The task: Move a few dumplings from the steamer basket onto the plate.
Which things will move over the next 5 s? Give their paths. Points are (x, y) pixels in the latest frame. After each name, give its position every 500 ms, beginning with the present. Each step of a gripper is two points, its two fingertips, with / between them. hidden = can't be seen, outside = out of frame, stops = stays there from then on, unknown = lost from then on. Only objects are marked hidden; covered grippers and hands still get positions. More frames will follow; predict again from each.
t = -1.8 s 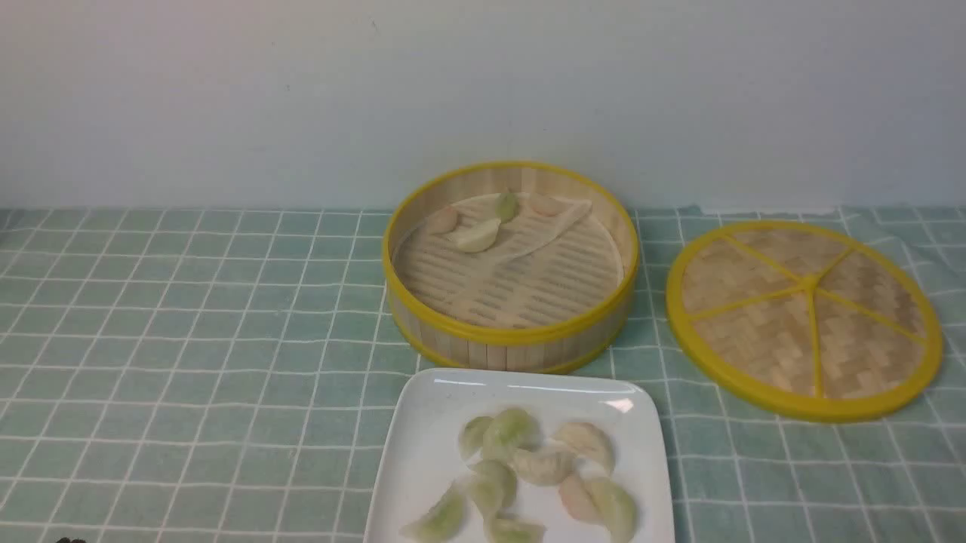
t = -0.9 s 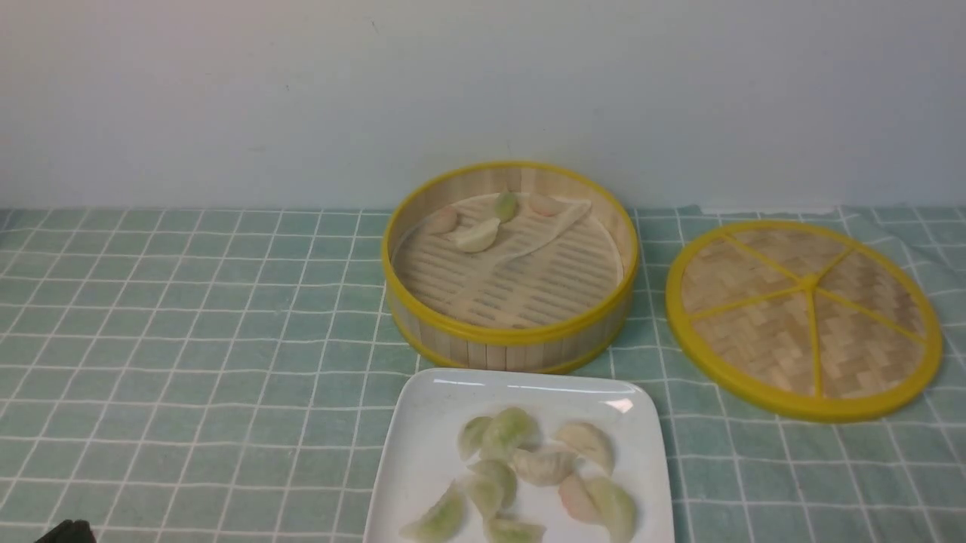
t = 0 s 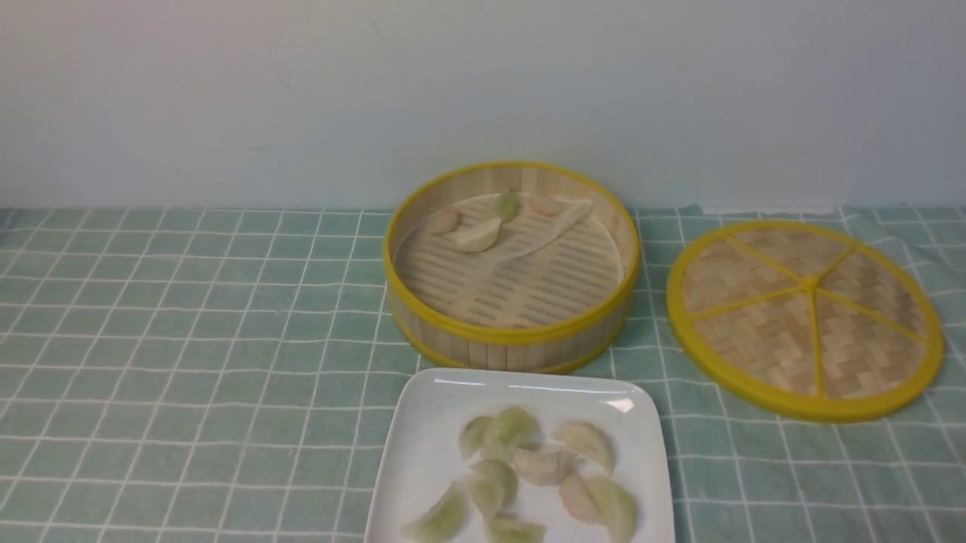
white dumpling: (478, 235) (478, 235) (478, 235) hidden hidden hidden hidden hidden hidden hidden (545, 507)
robot's left gripper: outside (212, 250)/(212, 250) (409, 179)/(409, 179) (470, 181)/(482, 193) (472, 216)/(503, 245) (464, 199)/(486, 214) (498, 292)/(526, 313) (540, 470)/(564, 496) (554, 346)/(603, 385) (465, 153)/(468, 154) (456, 152)/(467, 157)

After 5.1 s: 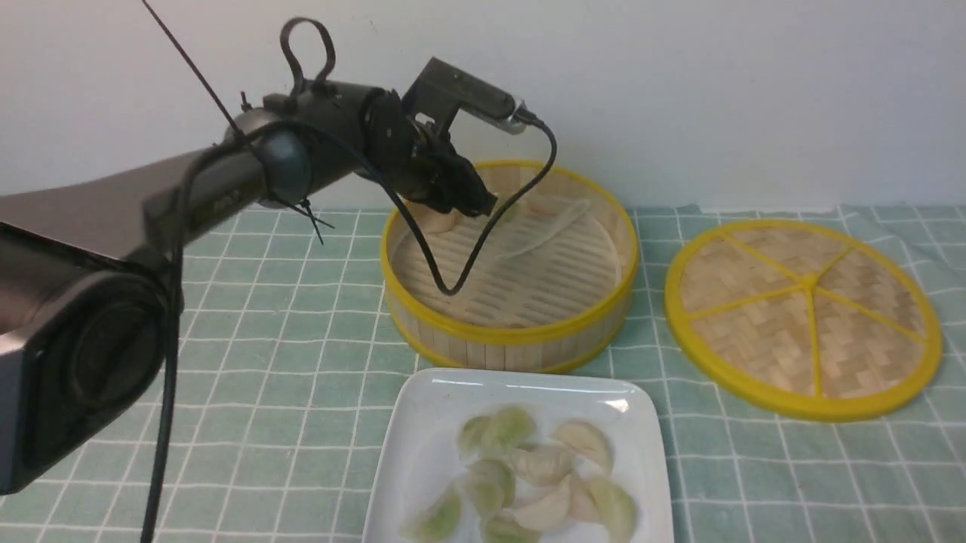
pink dumpling: (441, 220) hidden hidden hidden hidden hidden hidden (450, 462) stops
robot's left gripper: (456, 170)/(471, 178) (450, 194)/(480, 211) (449, 205)/(479, 221) (443, 223)/(455, 228) (411, 187)/(425, 193) (412, 431)/(426, 438) (439, 430)/(483, 458) (455, 302)/(455, 302) (176, 294)/(176, 294) outside outside

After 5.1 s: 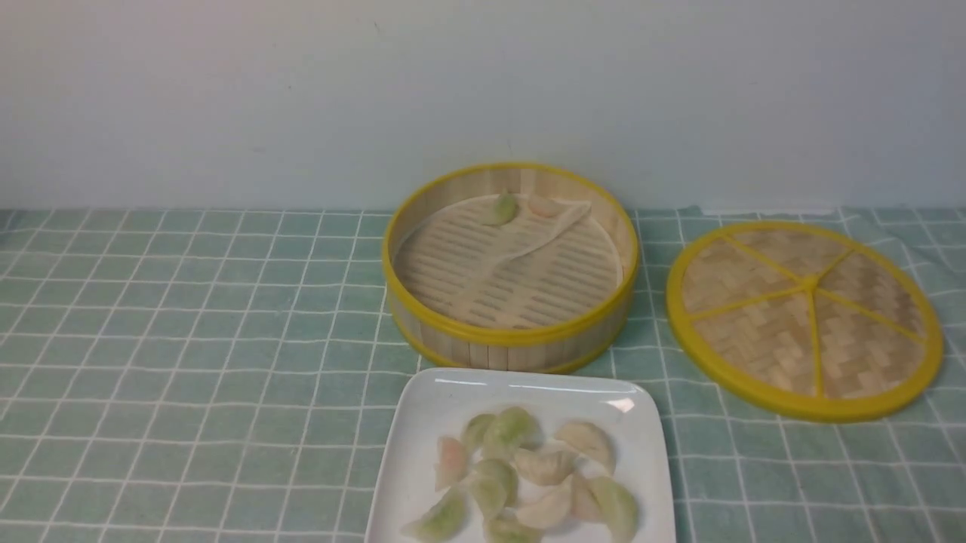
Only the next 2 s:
robot's left gripper: outside (60, 501)/(60, 501) (57, 535)/(57, 535) stops

